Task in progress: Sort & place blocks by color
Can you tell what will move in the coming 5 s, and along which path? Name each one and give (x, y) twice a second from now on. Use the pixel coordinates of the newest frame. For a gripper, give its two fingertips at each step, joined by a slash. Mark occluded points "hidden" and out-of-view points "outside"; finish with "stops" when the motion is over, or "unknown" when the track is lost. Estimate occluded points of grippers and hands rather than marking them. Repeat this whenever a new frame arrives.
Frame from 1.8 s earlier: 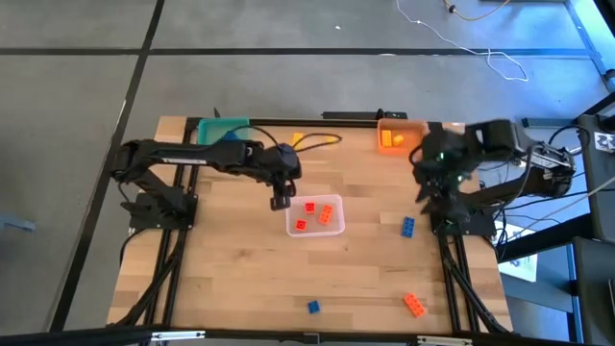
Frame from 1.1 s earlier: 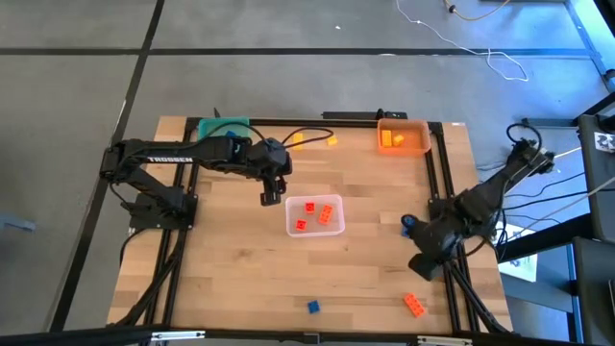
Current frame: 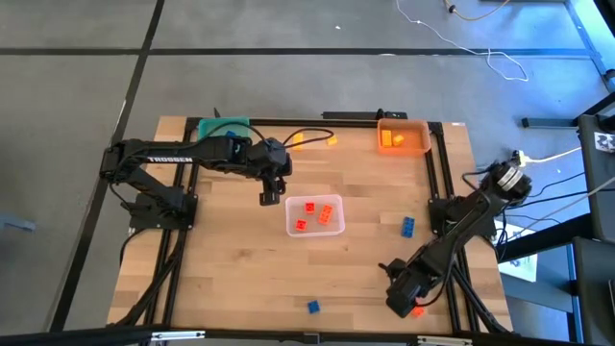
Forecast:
long orange-red brick: (414, 305) (414, 305) (414, 305) (414, 305) (416, 307) (414, 307) (413, 304) (399, 280) (368, 231) (336, 201) hidden
robot's right gripper: (409, 305)/(416, 297) (408, 311)/(416, 303) (411, 306)/(419, 298) (412, 307)/(421, 300) (411, 309)/(420, 301) (409, 307)/(418, 299) (408, 303)/(414, 297) (392, 282)/(398, 276) (358, 238)/(363, 232) (327, 206)/(330, 199) (324, 215)/(326, 208)

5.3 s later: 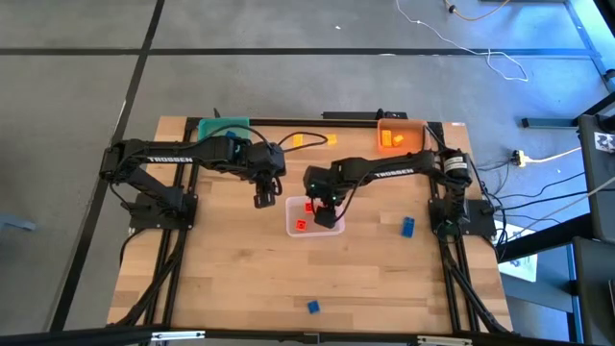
robot's right gripper: (321, 217)/(324, 205) (330, 204)/(335, 190) (380, 198)/(394, 189) (403, 223)/(419, 220) (395, 233)/(411, 233) (401, 232)/(417, 231) (399, 229)/(412, 223) (402, 223)/(405, 208) (402, 224)/(403, 208) (402, 224)/(403, 209) (400, 223)/(400, 215)

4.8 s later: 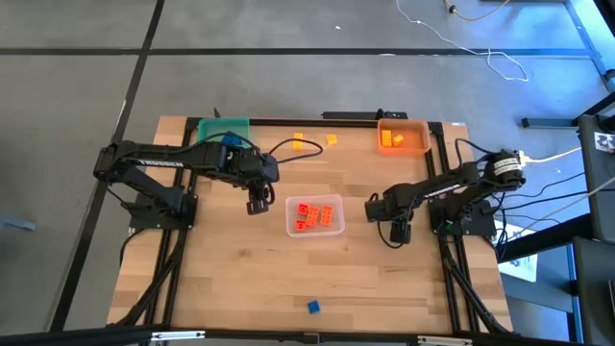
robot's left gripper: (268, 179)/(270, 191) (268, 179)/(270, 191) (280, 177)/(280, 189) (301, 169)/(296, 180) (314, 178)/(307, 187) (323, 181)/(316, 188) (327, 181)/(321, 187) (324, 184)/(320, 187) (319, 173)/(316, 176) (289, 131)/(289, 137) (234, 127)/(238, 130)
robot's right gripper: (402, 225)/(403, 212) (381, 217)/(381, 209) (352, 201)/(352, 193) (327, 190)/(326, 181) (323, 192)/(321, 183) (321, 192)/(319, 184) (323, 194)/(320, 185) (322, 196)/(320, 187) (330, 193)/(326, 174) (349, 167)/(349, 146) (353, 157)/(354, 135)

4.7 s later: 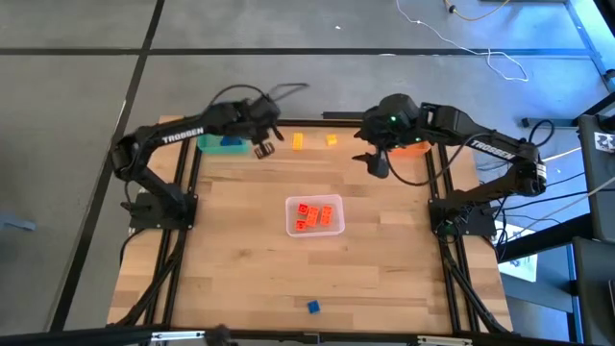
robot's left gripper: (263, 127)/(265, 132) (228, 127)/(233, 130) (225, 140)/(230, 142) (223, 136)/(231, 139) (223, 133)/(230, 135) (229, 135)/(235, 138) (257, 162)/(260, 168) (263, 194)/(265, 200) (261, 215)/(262, 222) (258, 226)/(258, 234) (257, 227)/(257, 235)
robot's right gripper: (352, 160)/(354, 139) (353, 156)/(354, 135) (352, 155)/(353, 134) (351, 154)/(352, 133) (353, 156)/(353, 134) (354, 157)/(354, 135) (358, 172)/(354, 151) (356, 203)/(349, 181) (352, 259)/(343, 236) (331, 295)/(321, 274) (324, 310)/(314, 290)

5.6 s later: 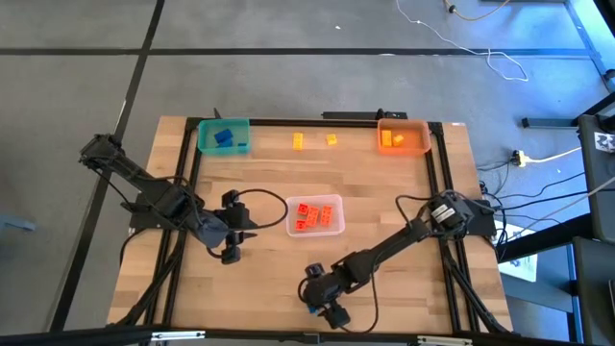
small blue brick: (313, 307) hidden hidden hidden hidden hidden hidden hidden hidden (273, 166) (272, 166)
robot's left gripper: (257, 227)/(257, 235) (257, 227)/(258, 235) (257, 226)/(258, 234) (256, 217)/(258, 225) (242, 192)/(244, 199) (243, 188)/(244, 196) (242, 169)/(243, 173) (241, 155)/(242, 161) (248, 155)/(246, 160) (260, 164)/(258, 169) (269, 168)/(266, 172)
robot's right gripper: (319, 316)/(310, 297) (313, 310)/(309, 296) (309, 298)/(306, 289) (287, 267)/(284, 258) (278, 220)/(275, 210) (271, 180)/(270, 170) (278, 164)/(277, 154) (278, 160)/(277, 151) (275, 168)/(274, 158) (271, 173)/(270, 163) (271, 175)/(269, 166)

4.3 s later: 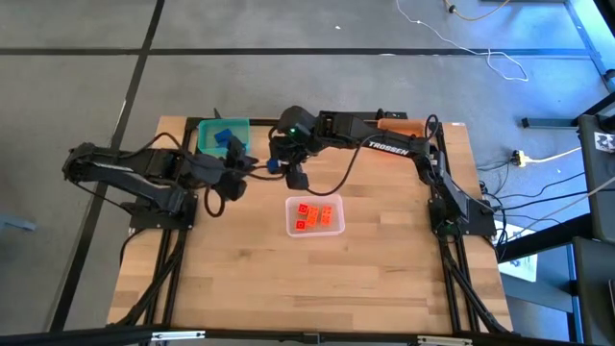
robot's left gripper: (258, 161)/(256, 166) (267, 167)/(264, 171) (271, 167)/(268, 171) (270, 166)/(267, 170) (266, 158)/(265, 161) (267, 158)/(265, 162) (267, 158)/(266, 163) (269, 164)/(268, 169) (269, 164)/(268, 169) (270, 168)/(269, 174) (270, 170)/(269, 175)

